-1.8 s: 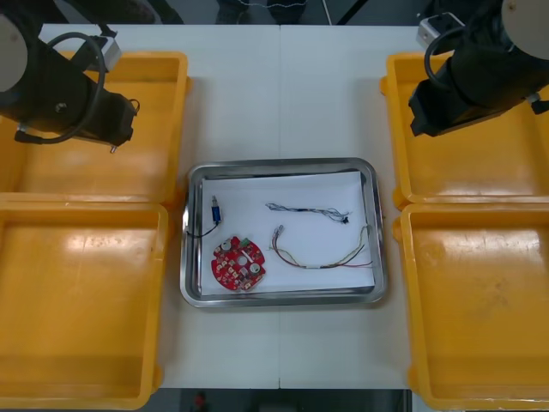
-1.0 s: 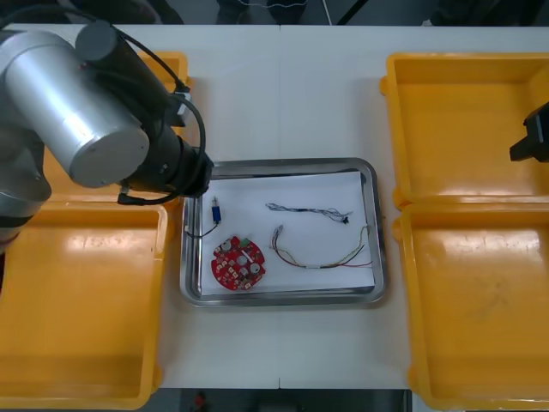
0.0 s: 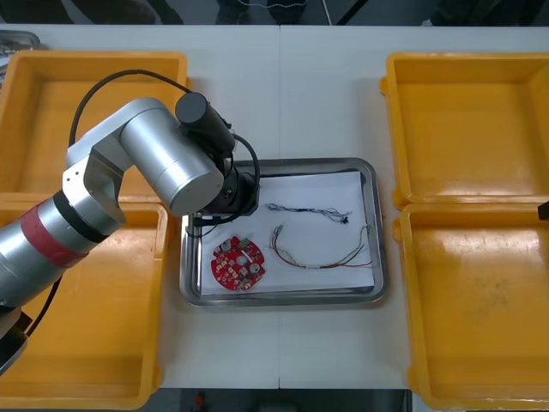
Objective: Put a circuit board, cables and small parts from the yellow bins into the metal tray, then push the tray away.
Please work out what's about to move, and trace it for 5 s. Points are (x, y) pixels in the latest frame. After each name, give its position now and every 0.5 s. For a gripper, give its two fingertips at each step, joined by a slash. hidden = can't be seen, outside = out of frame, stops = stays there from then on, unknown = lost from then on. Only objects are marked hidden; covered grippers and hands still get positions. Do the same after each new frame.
robot's left gripper: (241, 206)/(233, 206) (244, 207)/(223, 207) (250, 205)/(224, 206) (248, 200)/(219, 200) (185, 182)/(153, 184) (121, 171)/(89, 169) (74, 174)/(40, 175) (41, 189)/(6, 193) (22, 209)/outside (24, 207)/outside (26, 211)/outside
robot's right gripper: (539, 216)/outside (538, 217)/outside (538, 217)/outside (538, 217)/outside (531, 220)/outside (473, 212)/(502, 207) (380, 221)/(404, 203) (304, 267)/(322, 242) (285, 293)/(291, 263) (291, 306)/(294, 276) (291, 306)/(292, 276)

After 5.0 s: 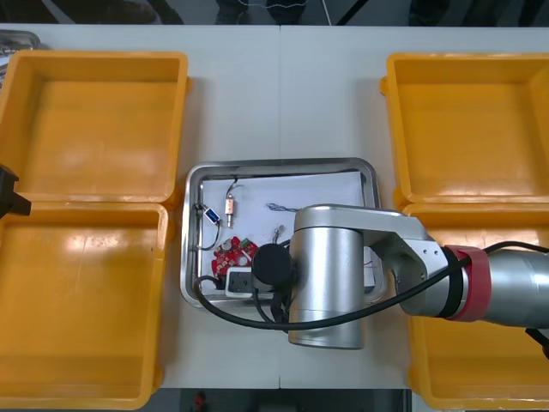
metal tray: (284, 232) (284, 232) (284, 229) (283, 215) (284, 196) (283, 177) (283, 156) (282, 135) (282, 119) (281, 103) (281, 89)
small copper-colored wired part: (230, 204) (230, 204) (234, 199) (234, 186) (237, 169) (236, 151) (236, 133) (236, 113) (235, 97) (235, 83) (237, 69)
small blue wired part: (211, 220) (211, 220) (214, 214) (214, 201) (217, 183) (217, 166) (217, 146) (218, 127) (217, 111) (218, 96) (219, 83)
round red circuit board: (238, 264) (238, 264) (238, 258) (239, 244) (242, 225) (241, 205) (241, 184) (241, 163) (240, 146) (241, 131) (242, 116)
thin dark cable bundle: (311, 212) (311, 212) (315, 211) (314, 197) (315, 179) (312, 162) (310, 141) (308, 122) (307, 106) (307, 92) (307, 78)
multicolored cable harness: (320, 252) (320, 252) (322, 252) (321, 237) (321, 218) (319, 198) (318, 176) (316, 155) (315, 138) (315, 123) (315, 109)
robot's right gripper: (291, 306)/(292, 276) (294, 311)/(294, 282) (292, 303)/(292, 295) (290, 290)/(290, 282) (293, 264)/(293, 257) (291, 242)/(291, 235) (292, 220)/(293, 213) (289, 193)/(290, 187) (290, 177)/(290, 171) (288, 160)/(288, 155) (288, 144)/(288, 138)

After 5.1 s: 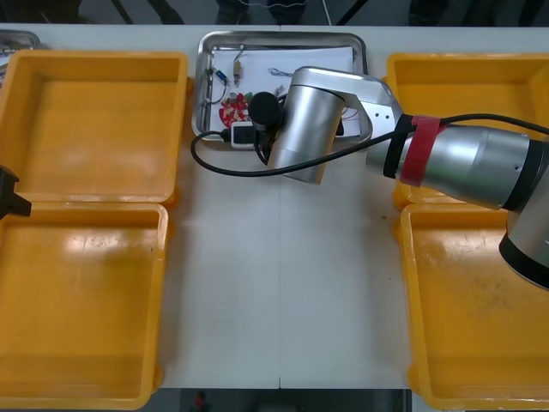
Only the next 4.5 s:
robot's right gripper: (288, 142)/(289, 136) (289, 140)/(289, 129) (293, 147)/(295, 122) (288, 162)/(293, 134) (334, 178)/(348, 153) (361, 141)/(389, 128) (423, 154)/(453, 149) (478, 176)/(510, 177) (528, 206)/outside (531, 225)/outside

